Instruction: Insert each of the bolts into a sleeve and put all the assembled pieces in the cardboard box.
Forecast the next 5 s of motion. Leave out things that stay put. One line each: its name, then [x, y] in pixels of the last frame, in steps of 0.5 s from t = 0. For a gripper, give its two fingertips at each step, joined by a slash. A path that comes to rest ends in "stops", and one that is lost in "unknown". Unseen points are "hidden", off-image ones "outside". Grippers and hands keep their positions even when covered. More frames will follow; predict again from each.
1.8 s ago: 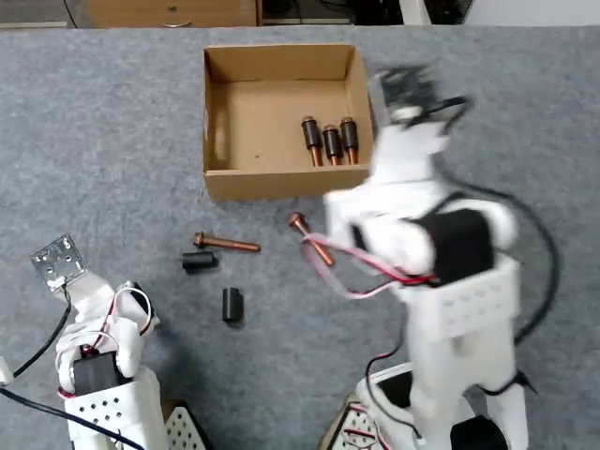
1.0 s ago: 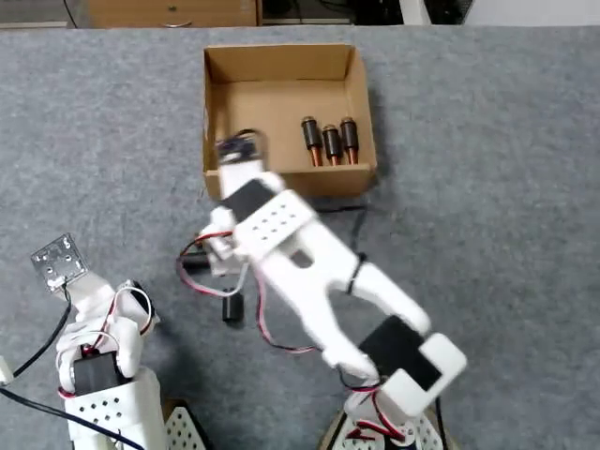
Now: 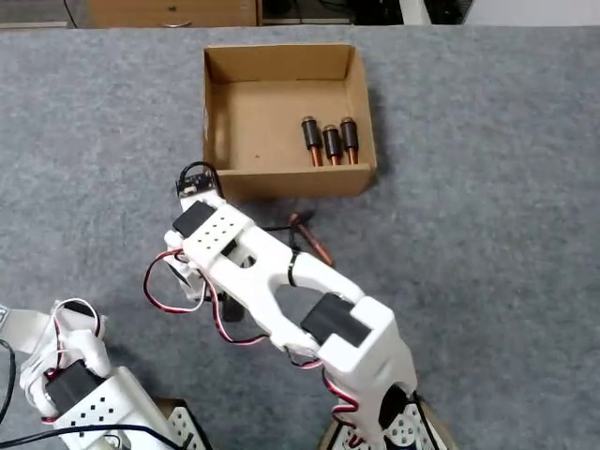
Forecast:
black sleeve: [232, 305] hidden hidden hidden hidden hidden hidden hidden [502, 151] [484, 171] hidden
left gripper: [84, 307]/[92, 311] [84, 307]/[92, 311] [84, 307]/[92, 311] [84, 307]/[92, 311] [84, 307]/[92, 311] [84, 307]/[92, 311] [87, 303]/[95, 308] [93, 294]/[101, 299] [100, 286]/[108, 290] [116, 262]/[124, 264] [171, 231]/[179, 235]
right gripper: [213, 298]/[246, 289] [215, 305]/[249, 293] [218, 312]/[252, 298] [221, 314]/[252, 301] [223, 311]/[245, 303] [228, 296]/[248, 290] [267, 266]/[288, 263] [355, 215]/[381, 219] [444, 165]/[473, 176] [462, 166]/[492, 177] [453, 161]/[481, 172]

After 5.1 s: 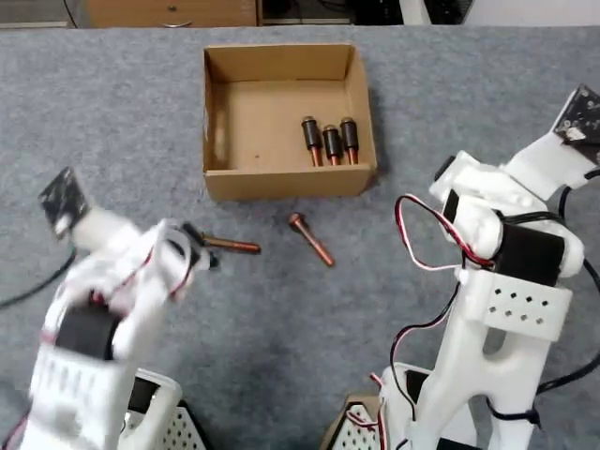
black sleeve: hidden [476, 152] [476, 152] [475, 154] [475, 152] [477, 145] [480, 139] [464, 137] [444, 137] [424, 136] [372, 175]
black sleeve: [199, 261] [199, 261] [199, 261] [199, 261] [199, 262] [199, 264] [200, 267] [196, 269] [191, 272] [186, 275] [185, 276]
copper bolt: [226, 243] [226, 243] [226, 243] [226, 243] [226, 243] [226, 244] [226, 245] [219, 220] [210, 189] [201, 158] [190, 174]
left gripper: [184, 225]/[192, 230] [208, 212]/[218, 219] [205, 225]/[218, 231] [203, 232]/[221, 236] [204, 237]/[221, 236] [206, 241]/[219, 235] [208, 246]/[217, 234] [203, 217]/[212, 207] [197, 181]/[207, 173] [191, 144]/[202, 139] [173, 146]/[189, 146]
right gripper: [452, 158]/[480, 169] [456, 145]/[486, 157] [456, 146]/[486, 157] [454, 148]/[484, 159] [454, 145]/[484, 157] [457, 139]/[487, 151] [459, 133]/[489, 145] [444, 134]/[474, 143] [424, 137]/[455, 142] [405, 139]/[436, 141] [355, 184]/[385, 175]

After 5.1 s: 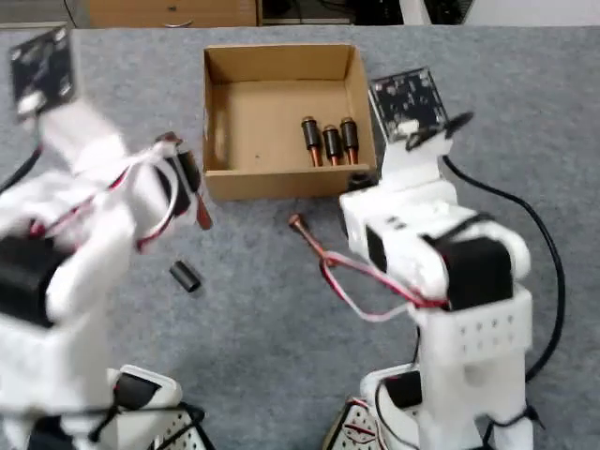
black sleeve: [360, 185] [335, 241] [310, 278] [297, 283] [286, 285] [285, 287] [285, 288] [286, 298] [289, 311] stops
copper bolt: [187, 180] [218, 194] [266, 222] [275, 238] [275, 241] [268, 253] [265, 259] [273, 273] [284, 295] [286, 300] [287, 306]
left gripper: [169, 148]/[186, 150] [199, 172]/[220, 172] [250, 199]/[273, 202] [258, 218]/[283, 226] [255, 223]/[281, 231] [247, 238]/[274, 244] [243, 247]/[271, 251] [253, 259]/[280, 268] [268, 278]/[294, 293] [271, 284]/[303, 304] [273, 290]/[314, 319]
right gripper: [344, 195]/[373, 184] [320, 249]/[348, 239] [297, 284]/[322, 271] [285, 289]/[309, 274] [275, 293]/[299, 275] [273, 294]/[296, 276] [272, 295]/[296, 278] [275, 308]/[298, 287] [280, 327]/[300, 299] stops

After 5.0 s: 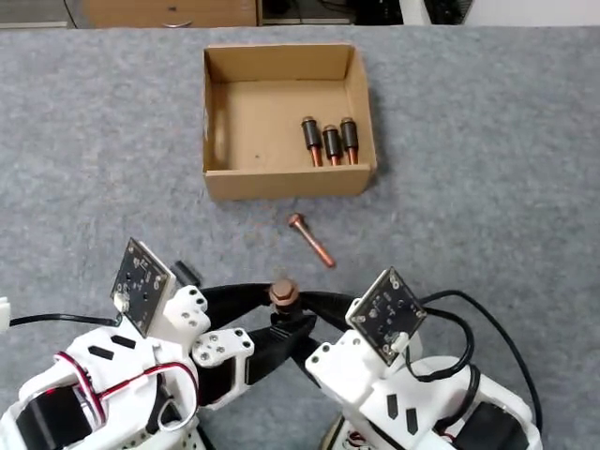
black sleeve: [288, 311] [292, 314] [335, 272] [367, 209] [335, 93] hidden hidden hidden [301, 136] [301, 136] hidden
copper bolt: [287, 306] [291, 310] [335, 266] [368, 202] [335, 92] hidden hidden [304, 143] [302, 143] [302, 143] hidden
left gripper: [273, 290]/[314, 319] [250, 253]/[314, 311] [121, 193]/[131, 195] [126, 250]/[137, 252] [130, 276]/[138, 279] [127, 272]/[135, 275] stops
right gripper: [283, 329]/[302, 300] [286, 331]/[304, 298] [321, 271]/[350, 262] [352, 204]/[382, 202] [319, 96]/[347, 91] [298, 118]/[318, 114] [295, 139]/[314, 135] [294, 140]/[317, 137] [302, 109]/[327, 105] [310, 92]/[335, 87] [279, 184]/[294, 182]

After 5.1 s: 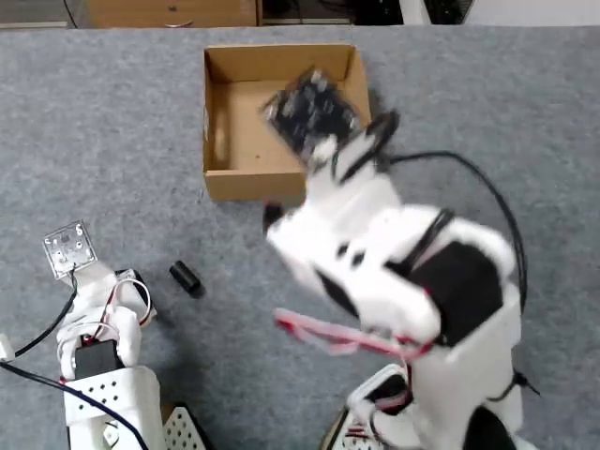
left gripper: [127, 272]/[135, 275] [127, 272]/[135, 275] [127, 272]/[135, 275] [97, 302]/[105, 307] [77, 312]/[84, 317] [77, 312]/[84, 317] [77, 312]/[84, 317] [77, 312]/[84, 317] [77, 312]/[84, 317] [85, 297]/[93, 301] [107, 259]/[115, 262]
right gripper: [271, 207]/[283, 206] [254, 283]/[263, 280] [257, 300]/[265, 296] [189, 283]/[201, 273] [162, 272]/[184, 256] [165, 283]/[192, 258] [172, 286]/[194, 265] [178, 284]/[195, 268] [184, 239]/[201, 224] [233, 159]/[254, 147] [346, 122]/[375, 113]

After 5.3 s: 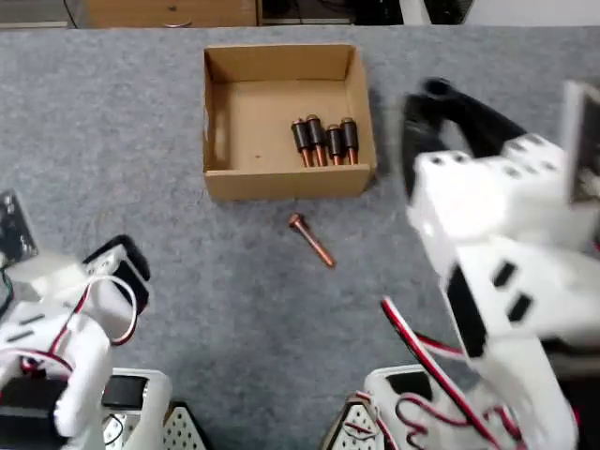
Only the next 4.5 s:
black sleeve: [436, 97] [466, 124] [497, 151] [510, 160] [511, 156] [512, 152] stops
copper bolt: [311, 239] [311, 239] [311, 239] [311, 239] [311, 239] [311, 239] [311, 240] [309, 240] [299, 240] [302, 222]
left gripper: [120, 236]/[128, 238] [187, 207]/[196, 210] [254, 177]/[263, 182] [282, 178]/[294, 180] [286, 200]/[301, 196] [289, 221]/[308, 212] [292, 230]/[309, 220] [294, 232]/[308, 223] [286, 233]/[298, 225] [288, 215]/[300, 207]
right gripper: [413, 99]/[448, 92] [444, 122]/[478, 122] [474, 144]/[507, 151] [487, 150]/[520, 162] [489, 146]/[522, 159] [491, 142]/[523, 157] stops

